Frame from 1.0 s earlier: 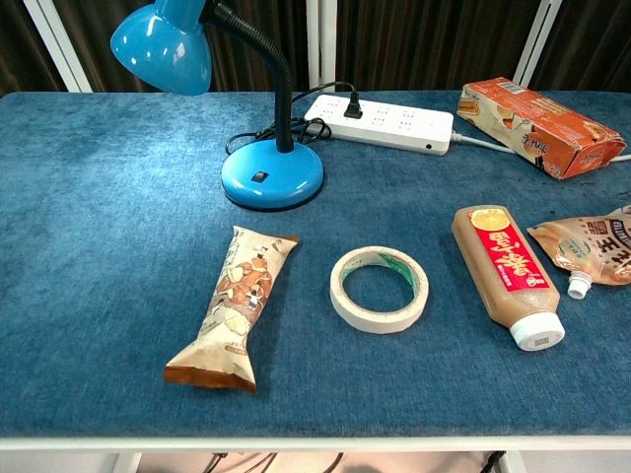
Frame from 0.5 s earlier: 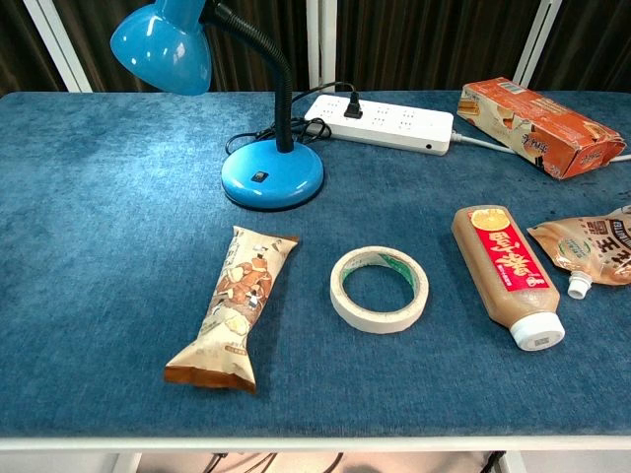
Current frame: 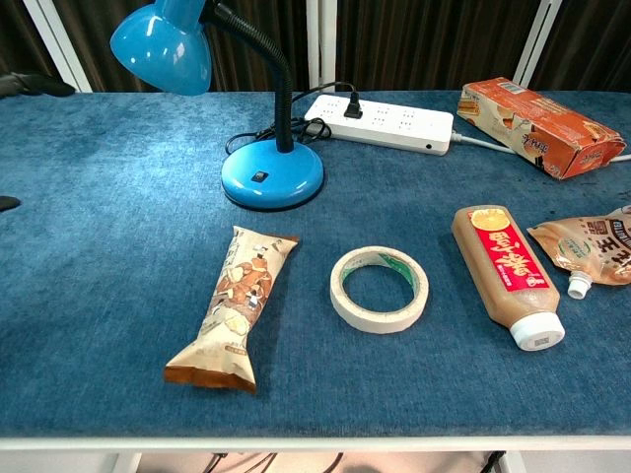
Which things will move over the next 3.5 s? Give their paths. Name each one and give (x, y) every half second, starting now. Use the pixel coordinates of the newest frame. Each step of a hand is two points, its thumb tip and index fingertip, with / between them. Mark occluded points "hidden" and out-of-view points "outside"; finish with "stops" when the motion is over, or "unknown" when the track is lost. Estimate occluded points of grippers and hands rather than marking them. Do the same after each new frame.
left robot hand: (19, 202)/(73, 92) (149, 191)/(192, 140) (198, 205)/(237, 162) (223, 211)/(260, 175) (232, 210)/(265, 176) (228, 209)/(261, 172) (229, 211)/(263, 173) (165, 207)/(204, 154)

